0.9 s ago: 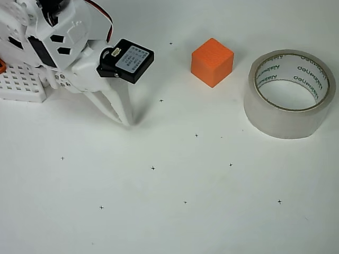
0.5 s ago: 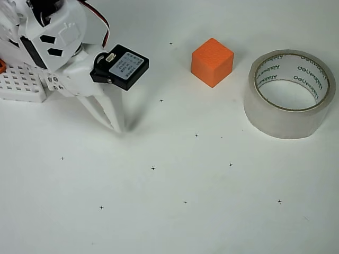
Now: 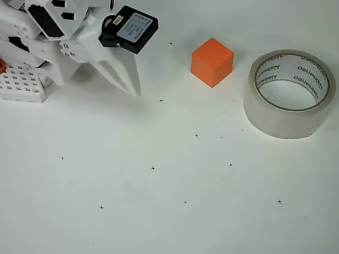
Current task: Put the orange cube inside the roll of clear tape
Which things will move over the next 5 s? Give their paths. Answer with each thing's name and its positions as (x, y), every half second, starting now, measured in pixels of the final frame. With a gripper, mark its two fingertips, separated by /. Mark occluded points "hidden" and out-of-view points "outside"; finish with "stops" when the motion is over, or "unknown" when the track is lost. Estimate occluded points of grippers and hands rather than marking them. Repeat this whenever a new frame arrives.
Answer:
orange cube: (212, 62) (212, 62) (212, 62) (212, 62) (212, 62) (212, 62) (211, 63) (211, 63) (214, 64) (220, 66) (215, 57)
white robot gripper: (133, 95)/(139, 96) (129, 62)/(148, 69) (155, 49)/(183, 56) (173, 41)/(210, 49) (179, 40)/(224, 50) (184, 47)/(230, 58) (185, 49)/(231, 59) (186, 53)/(232, 64) (193, 57)/(236, 68) (203, 60)/(241, 69) (197, 50)/(233, 60)

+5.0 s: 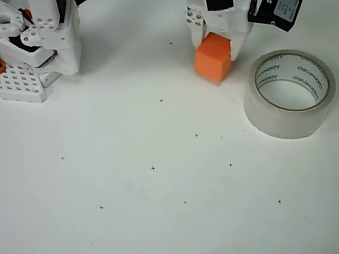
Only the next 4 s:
orange cube: (215, 57) (217, 44) (237, 48) (257, 51) (276, 53) (294, 55) (306, 55) (303, 53) (291, 91)
white robot gripper: (197, 50)/(233, 60) (199, 40)/(236, 48) (218, 44)/(257, 50) (237, 48)/(278, 52) (254, 51)/(297, 52) (272, 54)/(316, 53) (283, 55)/(328, 53) (280, 54)/(328, 49) (265, 59)/(329, 52)

